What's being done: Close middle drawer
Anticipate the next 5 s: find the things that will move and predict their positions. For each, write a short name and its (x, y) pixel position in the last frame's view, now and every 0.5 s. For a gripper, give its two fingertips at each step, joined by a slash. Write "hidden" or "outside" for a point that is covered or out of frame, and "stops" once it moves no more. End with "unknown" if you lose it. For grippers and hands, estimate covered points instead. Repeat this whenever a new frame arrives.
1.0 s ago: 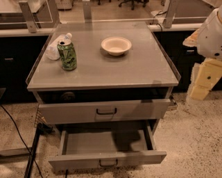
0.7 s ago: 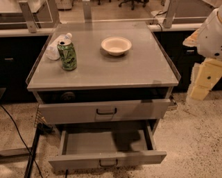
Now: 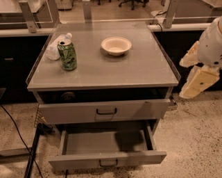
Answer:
robot gripper: (180, 64)/(181, 96) (173, 94)/(174, 102) (167, 112)/(168, 116) (163, 128)/(164, 132) (160, 148)/(161, 152) (158, 163)/(158, 166) (156, 164)/(156, 168) (151, 165)/(151, 169) (147, 169)/(148, 173) (144, 167)/(144, 171) (140, 165)/(140, 168)

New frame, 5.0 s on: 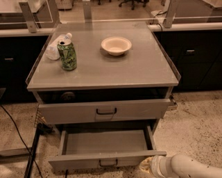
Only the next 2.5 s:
gray drawer with black handle: (107, 145) (107, 143) (107, 137) (107, 133) (107, 131) (107, 128)
robot gripper: (140, 165)/(140, 168) (137, 160)/(137, 163) (133, 152)/(134, 155) (130, 145)/(131, 148) (129, 144)/(129, 147) (127, 142)/(127, 145)

